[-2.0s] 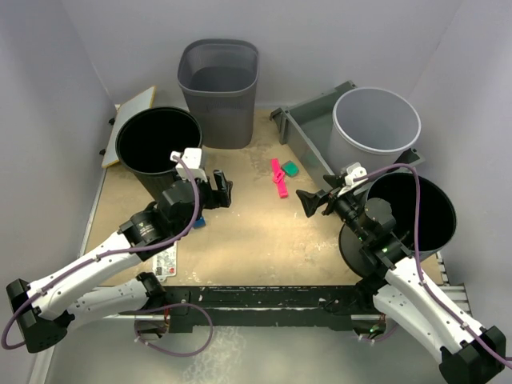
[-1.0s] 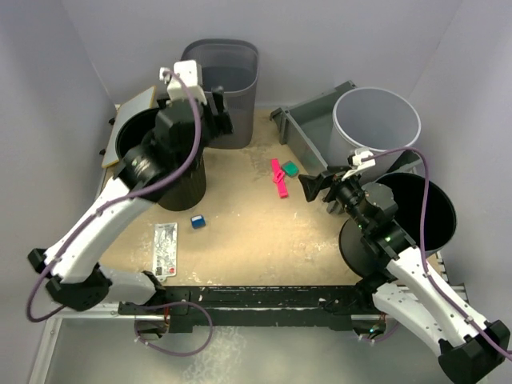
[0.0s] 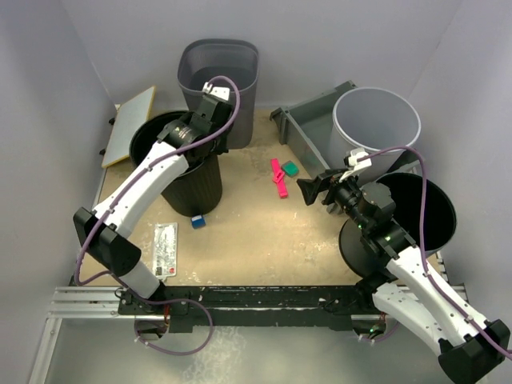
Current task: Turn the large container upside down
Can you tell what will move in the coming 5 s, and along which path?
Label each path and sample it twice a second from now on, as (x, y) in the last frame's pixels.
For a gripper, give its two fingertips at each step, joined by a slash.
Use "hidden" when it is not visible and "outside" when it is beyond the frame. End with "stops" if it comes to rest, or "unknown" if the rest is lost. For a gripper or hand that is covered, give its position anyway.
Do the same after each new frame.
black ribbed round bin: (179, 162) (216, 177) (256, 192) (264, 201) (263, 201) (261, 198) (258, 193) (254, 188) (250, 181) (267, 199) (264, 206)
robot's left gripper: (216, 144)/(218, 144) (245, 146)/(246, 147) (265, 167)/(266, 167) (241, 171)/(252, 172) (219, 162)/(238, 165) (217, 168)/(227, 170) (220, 166)/(224, 167) (217, 159)/(220, 159) (210, 150)/(213, 150) (225, 193)/(226, 193) (218, 185)/(221, 185)
robot's right gripper: (299, 179)/(324, 170) (300, 180)/(325, 172) (303, 179)/(329, 171) (300, 174)/(326, 168) (292, 186)/(316, 184) (299, 192)/(324, 192) (296, 204)/(313, 210) (294, 197)/(299, 199) (282, 175)/(287, 176) (264, 167)/(267, 167) (268, 168)/(277, 167)

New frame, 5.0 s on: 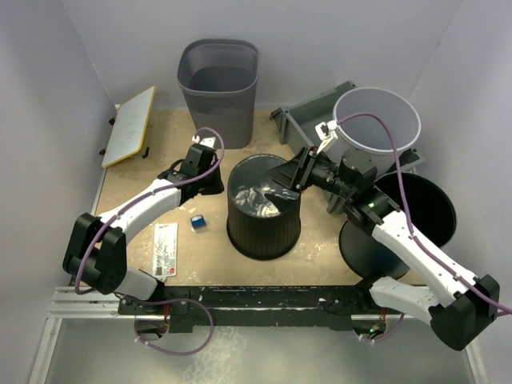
black ribbed round bin: (264, 206) (261, 212) (251, 211) (234, 203) (234, 202) (224, 189) (217, 176) (198, 178) (175, 181) (166, 182) (145, 186)
pink plastic strip: hidden (293, 184) (292, 183) (284, 178) (284, 178) (284, 178) hidden hidden hidden hidden (284, 178)
small blue block: (198, 222) (198, 222) (197, 222) (192, 221) (192, 221) (187, 219) (185, 218) (172, 222) (151, 228) (144, 231) (129, 238)
flat white printed packet: (165, 250) (165, 250) (165, 250) (165, 250) (165, 250) (165, 250) (165, 250) (163, 253) (161, 257) stops
robot's left gripper: (219, 188)/(222, 187) (198, 185)/(202, 184) (177, 174)/(183, 173) (171, 160)/(178, 158) (174, 144)/(182, 142) (174, 150)/(182, 148) (160, 153)/(169, 151) (153, 139)/(161, 136) (166, 139)/(174, 136) (174, 140)/(182, 138) (175, 142)/(183, 140)
robot's right gripper: (267, 170)/(274, 169) (298, 177)/(318, 175) (274, 201)/(288, 194) (258, 178)/(272, 173) (287, 200)/(306, 191) (252, 219)/(270, 211) (241, 190)/(261, 186) (258, 167)/(277, 170) (211, 182)/(228, 183) (208, 169)/(224, 172) (172, 209)/(188, 205)

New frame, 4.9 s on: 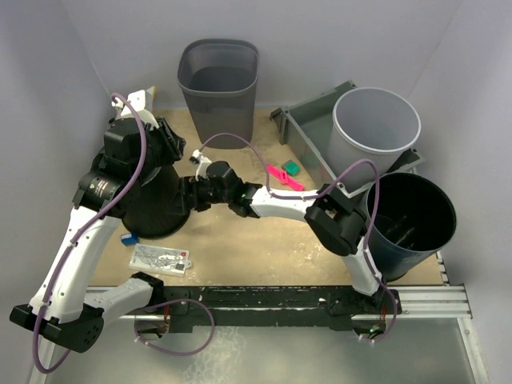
black ribbed round bin: (145, 186) (145, 186) (89, 201) stops
grey square mesh bin: (220, 92) (220, 92) (220, 92) (220, 92) (220, 92) (220, 92) (226, 96) (224, 110) (219, 142) (214, 153) (214, 157)
small blue block: (129, 238) (129, 238) (109, 258) (109, 258) (109, 258) (109, 258) (109, 258) hidden (109, 258) hidden hidden
robot's left gripper: (175, 142)/(183, 140) (177, 144)/(185, 143) (174, 146)/(182, 145) (180, 147)/(188, 146) (189, 91)/(209, 85) (169, 88)/(190, 78) (182, 98)/(191, 94) (179, 136)/(180, 135) (174, 171)/(178, 168) (167, 191)/(182, 183) (160, 199)/(175, 190)
robot's right gripper: (169, 208)/(185, 205) (211, 171)/(227, 176) (152, 206)/(166, 206) (203, 197)/(218, 198) (252, 188)/(276, 180) (273, 197)/(299, 189) (272, 204)/(297, 196) (271, 204)/(296, 196) (274, 198)/(300, 192) stops

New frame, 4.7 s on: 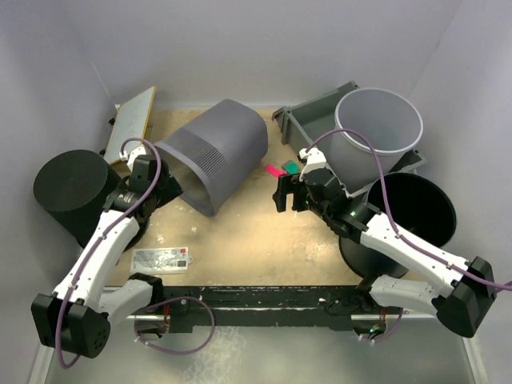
grey square mesh bin: (213, 156) (215, 157) (217, 158) (215, 157) (214, 160) (214, 161) (218, 157) (226, 148) (231, 151) (242, 165) (243, 174)
pink plastic strip: (284, 178) (284, 178) (284, 178) (284, 178) (284, 178) (284, 178) (284, 178) (284, 178) (288, 179) (302, 189) (314, 199)
robot's left gripper: (163, 197)/(178, 188) (150, 187)/(165, 174) (176, 165)/(185, 149) (193, 156)/(193, 155) (193, 162)/(193, 161) (192, 163)/(193, 162) (193, 164)/(193, 163) (193, 160)/(193, 159) (184, 169)/(187, 162) (194, 198)/(202, 186) (171, 165)/(184, 156)
robot's right gripper: (274, 195)/(300, 190) (275, 194)/(300, 188) (278, 194)/(304, 188) (279, 195)/(305, 189) (263, 140)/(286, 137) (239, 117)/(259, 116) (244, 128)/(259, 128) (250, 107)/(262, 104) (228, 111)/(240, 101) (199, 170)/(200, 159) (247, 172)/(262, 149)

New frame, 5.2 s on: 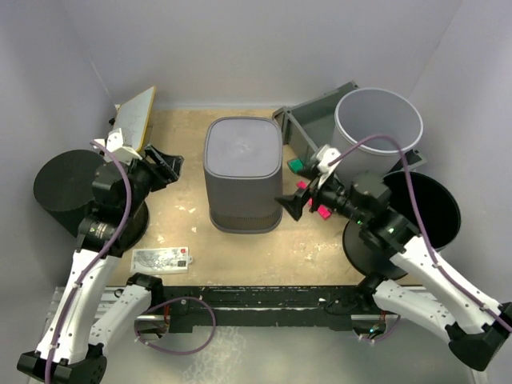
grey square mesh bin: (243, 174) (236, 170) (181, 124) (181, 124) (186, 111) (189, 104) stops
light grey round bucket: (373, 138) (373, 138) (373, 138) (373, 138) (373, 138) (377, 141) (387, 91) (290, 123) (240, 174) (233, 190) (230, 194)
robot's left gripper: (164, 163)/(180, 157) (150, 152)/(171, 145) (137, 162)/(158, 154) (159, 176)/(178, 167) (187, 156)/(204, 148) (200, 148)/(219, 142) (190, 180)/(211, 175) (164, 151)/(176, 148) (134, 150)/(154, 139) (152, 160)/(174, 147) (169, 184)/(190, 173)
robot's right gripper: (274, 196)/(294, 173) (248, 206)/(268, 189) (202, 156)/(226, 146) (247, 146)/(273, 134) (320, 130)/(352, 123) (343, 131)/(344, 130) (369, 87)/(369, 86) (304, 122)/(304, 122) (250, 174)/(251, 174) (260, 173)/(260, 173) (259, 182)/(264, 183)

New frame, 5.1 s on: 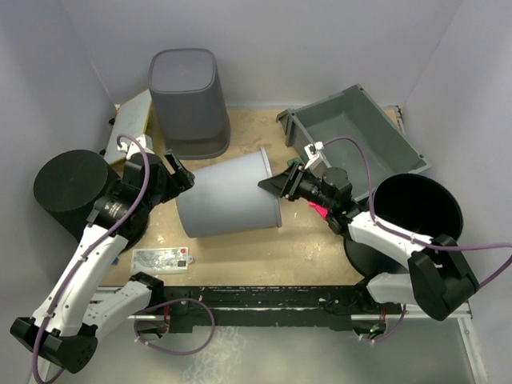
light grey round bucket: (230, 194) (230, 202) (235, 202) (240, 192) (231, 183) (212, 172) (201, 170) (203, 167) (220, 175) (216, 171) (208, 167)
robot's left gripper: (170, 187)/(191, 175) (175, 197)/(196, 186) (183, 200)/(203, 189) (189, 191)/(207, 180) (182, 172)/(200, 161) (178, 155)/(195, 144) (186, 146)/(202, 137) (191, 150)/(207, 140) (192, 150)/(208, 141) (189, 153)/(206, 145) (180, 152)/(199, 147)
robot's right gripper: (259, 183)/(265, 185) (265, 185)/(277, 184) (274, 182)/(281, 181) (280, 180)/(280, 180) (276, 178)/(276, 178) (266, 179)/(266, 179) (247, 199)/(247, 199) (242, 200)/(247, 204) (245, 201)/(255, 203) (242, 197)/(253, 199) (232, 191)/(245, 191)

